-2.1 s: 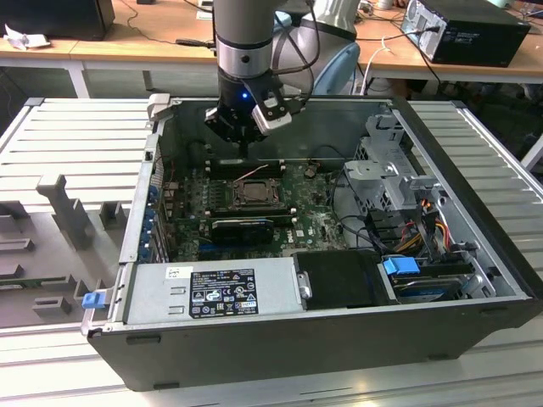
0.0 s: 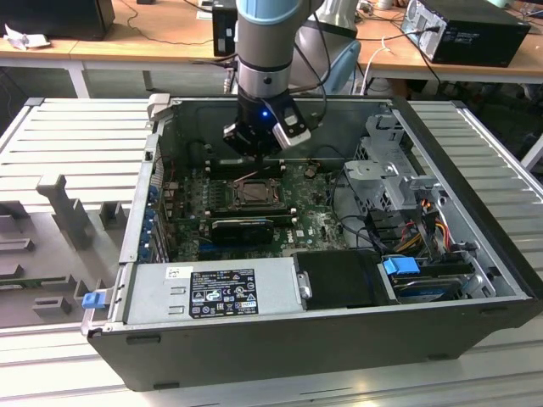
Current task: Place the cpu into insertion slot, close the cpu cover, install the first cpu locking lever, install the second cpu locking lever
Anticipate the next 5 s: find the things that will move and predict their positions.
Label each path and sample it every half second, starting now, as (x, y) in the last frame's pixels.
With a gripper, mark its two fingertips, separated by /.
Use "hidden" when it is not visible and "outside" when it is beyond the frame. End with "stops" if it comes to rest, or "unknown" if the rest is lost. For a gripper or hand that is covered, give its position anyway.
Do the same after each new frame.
gripper: (258, 170)/(258, 170) (259, 172)/(259, 172) (260, 173)/(260, 173) (261, 174)/(261, 174) (261, 175)/(261, 175) (262, 178)/(261, 178) stops

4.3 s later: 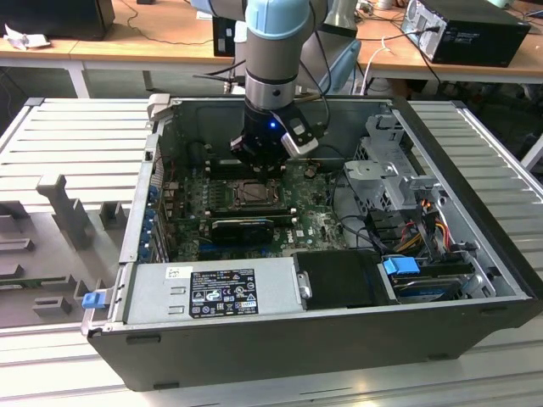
gripper: (262, 181)/(262, 181) (262, 182)/(262, 182) (262, 179)/(262, 179) (262, 176)/(262, 176) (263, 171)/(263, 171) (263, 172)/(263, 172) (263, 174)/(263, 174) (264, 175)/(263, 175) (264, 172)/(264, 172) (265, 168)/(264, 168) (265, 174)/(265, 174)

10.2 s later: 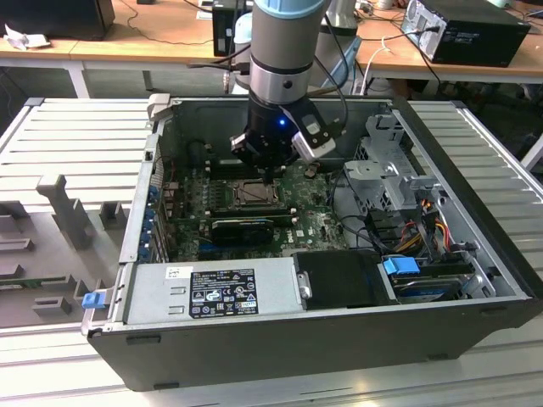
second metal CPU locking lever: (256, 197) (256, 197) (256, 197) (256, 197) (256, 198) (255, 200) (255, 202) (254, 204) stops
gripper: (268, 183)/(268, 183) (268, 186)/(268, 186) (267, 190)/(266, 190) (264, 195)/(263, 195) (257, 199)/(256, 199) (247, 201)/(247, 202) (245, 206)/(244, 206) (241, 205)/(240, 205) (236, 207)/(236, 207) (234, 209)/(233, 209) (232, 210)/(232, 210)

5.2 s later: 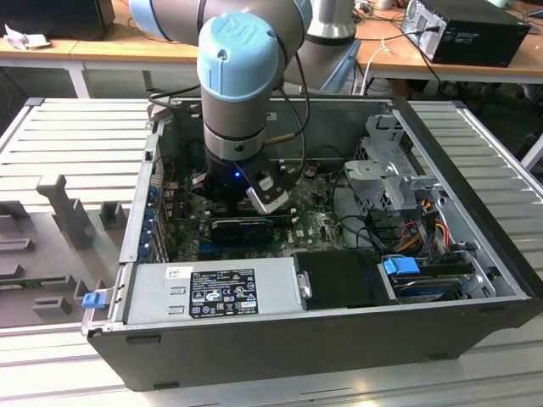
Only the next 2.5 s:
gripper: (232, 209)/(232, 209) (231, 209)/(230, 209) (231, 203)/(230, 203) (231, 200)/(230, 200) (231, 196)/(230, 196) (230, 193)/(230, 193)

